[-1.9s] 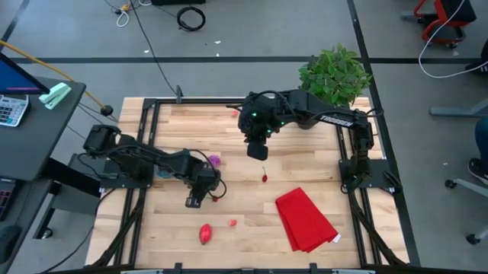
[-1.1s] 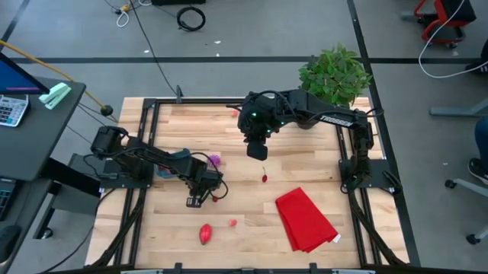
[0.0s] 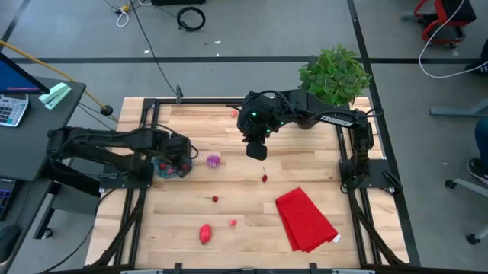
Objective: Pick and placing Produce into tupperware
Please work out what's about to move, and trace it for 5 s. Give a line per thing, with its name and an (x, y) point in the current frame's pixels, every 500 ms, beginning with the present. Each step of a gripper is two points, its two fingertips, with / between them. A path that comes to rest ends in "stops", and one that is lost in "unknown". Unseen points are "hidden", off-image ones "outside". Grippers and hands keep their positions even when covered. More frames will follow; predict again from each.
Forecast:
robot's left gripper: (182, 161)/(182, 161) (174, 163)/(174, 163) (173, 167)/(176, 170) (186, 163)/(190, 165) (193, 203)/(200, 205) (207, 242)/(216, 243) (196, 241)/(205, 243) (195, 232)/(204, 235) (200, 229)/(208, 232) (197, 231)/(208, 234) (196, 234)/(209, 238)

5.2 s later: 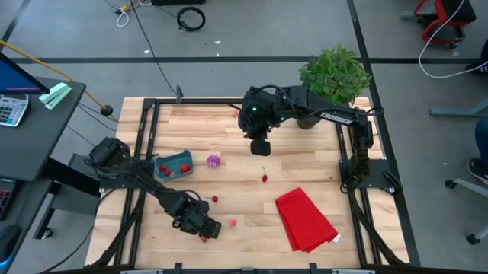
large pink-red oval fruit: (204, 232) (204, 229) (204, 226) (203, 223) (202, 221) hidden (171, 161) stops
robot's left gripper: (197, 234)/(210, 237) (199, 231)/(209, 235) (200, 227)/(211, 231) (201, 226)/(211, 230) (185, 210)/(195, 214) (162, 168)/(173, 172) (166, 159)/(176, 163) (165, 161)/(175, 166) (178, 147)/(187, 153) (187, 137)/(194, 144) (188, 138)/(195, 145)
robot's right gripper: (244, 137)/(244, 132) (243, 136)/(243, 131) (243, 136)/(243, 131) (243, 136)/(243, 131) (243, 136)/(243, 131) (242, 135)/(242, 131) (242, 135)/(242, 131) (241, 135)/(241, 130) (240, 134)/(241, 130) (252, 160)/(253, 156) (261, 169)/(268, 159)

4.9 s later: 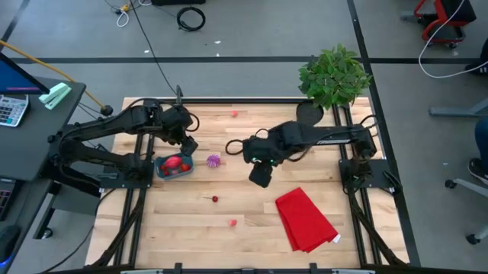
dark red stemmed fruit: hidden (265, 177) (265, 177) (265, 177) (265, 177) (266, 177) (262, 172) (248, 159) (233, 145) (216, 142) (193, 155)
robot's left gripper: (188, 138)/(195, 145) (188, 138)/(194, 145) (189, 138)/(196, 144) (189, 138)/(196, 144) (193, 136)/(199, 142) (193, 136)/(199, 142) (193, 136)/(199, 141) (191, 115)/(196, 120) (178, 81)/(183, 87) stops
robot's right gripper: (259, 167)/(264, 157) (265, 171)/(274, 166) (254, 169)/(261, 164) (258, 175)/(266, 171) (261, 175)/(269, 171) (263, 174)/(267, 172) (265, 173)/(265, 173) (245, 153)/(245, 153) (233, 129)/(233, 129) (207, 133)/(207, 133) (185, 149)/(185, 149)

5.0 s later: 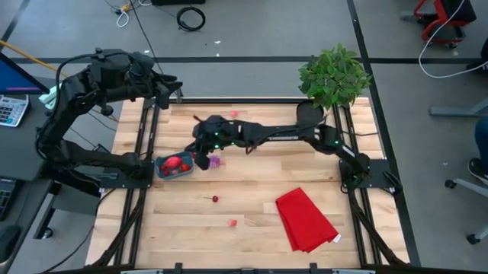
robot's left gripper: (176, 78)/(182, 83) (176, 78)/(182, 83) (176, 78)/(182, 83) (176, 78)/(182, 84) (176, 78)/(182, 84) (175, 85)/(180, 90) (192, 89)/(198, 94) (211, 95)/(218, 100) (229, 115)/(234, 119) (230, 107)/(238, 111) (229, 112)/(237, 116)
robot's right gripper: (185, 149)/(185, 149) (180, 152)/(180, 152) (179, 157)/(179, 157) (182, 158)/(182, 157) (182, 160)/(182, 158) (183, 153)/(184, 150) (208, 135)/(209, 132) (250, 142)/(252, 138) (256, 158)/(258, 155) stops

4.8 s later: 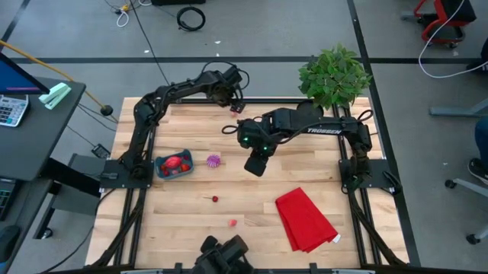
small pink peach: (234, 113) (234, 113) (234, 113) (234, 113) hidden hidden hidden hidden hidden hidden (184, 161)
robot's left gripper: (228, 106)/(236, 110) (228, 117)/(236, 120) (230, 112)/(238, 115) (232, 113)/(236, 115) (230, 122)/(231, 122) (214, 134)/(215, 134) (188, 144)/(189, 144) (179, 161)/(180, 162) (179, 164)/(181, 164) (181, 162)/(188, 163) (192, 157)/(197, 158)
robot's right gripper: (255, 161)/(257, 157) (254, 161)/(256, 157) (253, 161)/(255, 157) (251, 161)/(253, 157) (252, 161)/(253, 157) (250, 161)/(251, 157) (250, 162)/(251, 158) (247, 162)/(248, 158) (243, 161)/(244, 157) (242, 161)/(243, 157) (245, 166)/(246, 159)

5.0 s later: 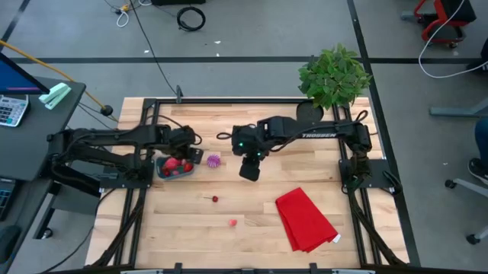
purple striped onion: (213, 161) (213, 161) (213, 161) (214, 160) (215, 159) (217, 156) (219, 154) (222, 155) hidden hidden hidden
robot's left gripper: (192, 157)/(197, 158) (199, 148)/(205, 151) (210, 151)/(219, 157) (208, 157)/(217, 163) (212, 160)/(221, 165) (213, 154)/(223, 160) (215, 148)/(222, 157) (220, 148)/(225, 158) (219, 150)/(225, 158) (217, 146)/(223, 154) (181, 152)/(186, 163)
robot's right gripper: (245, 166)/(246, 159) (252, 162)/(256, 153) (256, 163)/(260, 155) (253, 163)/(258, 156) (251, 164)/(255, 156) stops

